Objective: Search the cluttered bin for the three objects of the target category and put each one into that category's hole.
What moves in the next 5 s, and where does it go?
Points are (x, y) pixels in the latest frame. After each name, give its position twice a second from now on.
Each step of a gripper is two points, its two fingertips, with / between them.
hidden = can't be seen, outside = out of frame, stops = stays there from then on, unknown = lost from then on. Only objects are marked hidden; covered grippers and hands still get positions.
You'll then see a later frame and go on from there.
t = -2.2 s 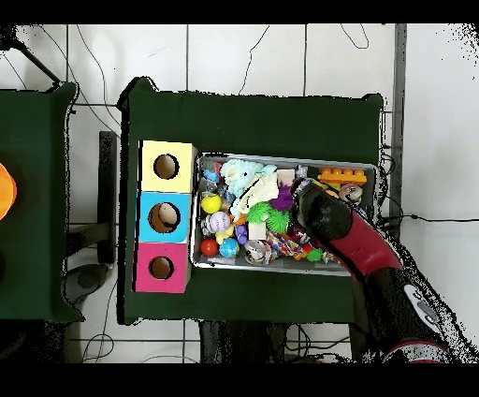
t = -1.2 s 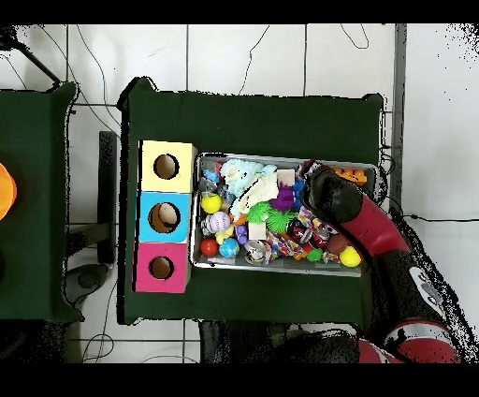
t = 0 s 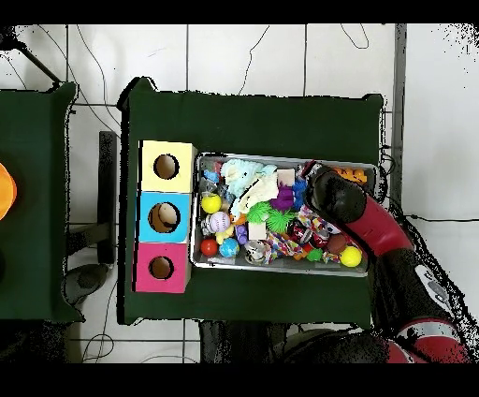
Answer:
purple spiky ball: (282, 198) (282, 198) (282, 198) (282, 198) (282, 198) (281, 198) (279, 201) (276, 203) stops
blue spiky ball: (301, 194) (301, 194) (300, 196) (300, 196) (300, 196) (299, 198) (297, 202) (295, 206) stops
gripper: (314, 168)/(325, 176) (313, 168)/(324, 176) (302, 174)/(313, 182) (302, 173)/(312, 180) (302, 173)/(312, 180) (301, 176)/(310, 185) (298, 185)/(305, 196) (297, 190)/(301, 202) (295, 192)/(298, 204) (297, 192)/(297, 204) (299, 191)/(297, 204)

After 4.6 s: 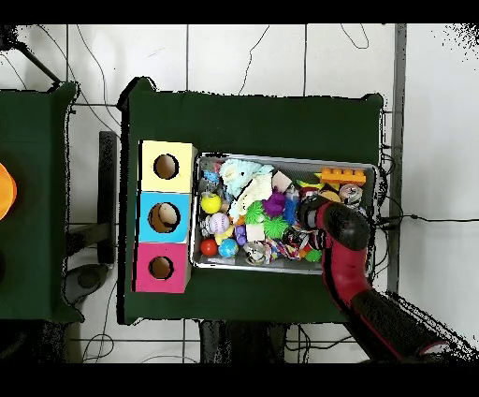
purple spiky ball: (274, 203) (274, 201) (272, 201) (272, 202) (270, 203) (263, 204) (260, 205) (259, 206) (260, 208) (262, 217) (271, 226)
blue spiky ball: (293, 208) (293, 207) (292, 207) (290, 207) (289, 207) hidden hidden hidden hidden (282, 207) (283, 207)
green spiky ball: (275, 227) (275, 227) (274, 226) (273, 226) (272, 227) (269, 230) (265, 231) (264, 231) hidden hidden hidden
wooden cube: (281, 181) (279, 178) (278, 178) (278, 178) (276, 178) (269, 175) (267, 175) (267, 175) (273, 178) (290, 183) (290, 183)
polka-dot cloth: (311, 230) (311, 230) hidden hidden (320, 220) (319, 217) (318, 216) (317, 217) (316, 218) (318, 220) (321, 222)
gripper: (297, 192)/(297, 204) (299, 191)/(296, 203) (297, 190)/(292, 203) (296, 190)/(292, 202) (293, 192)/(288, 203) (278, 190)/(273, 202) (276, 190)/(270, 201) (276, 190)/(270, 202) (281, 192)/(278, 205) (281, 204)/(285, 218) (301, 215)/(307, 228)

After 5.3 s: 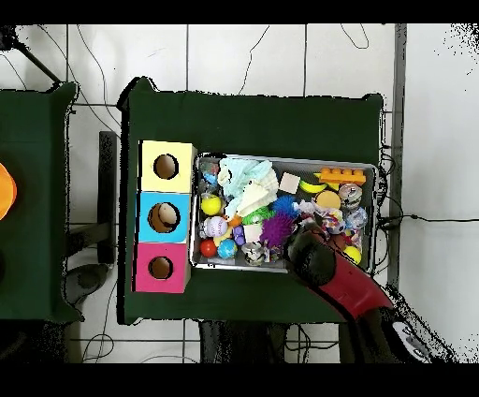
purple spiky ball: (276, 230) (277, 238) (281, 236) (287, 236) stops
gripper: (306, 219)/(312, 231) (307, 228)/(314, 240) (311, 235)/(318, 247) (326, 244)/(333, 256) (332, 250)/(339, 263) (332, 258)/(339, 270) (333, 258)/(341, 269) (338, 256)/(347, 266) (360, 262)/(369, 273) (376, 262)/(386, 272) (336, 249)/(348, 257)

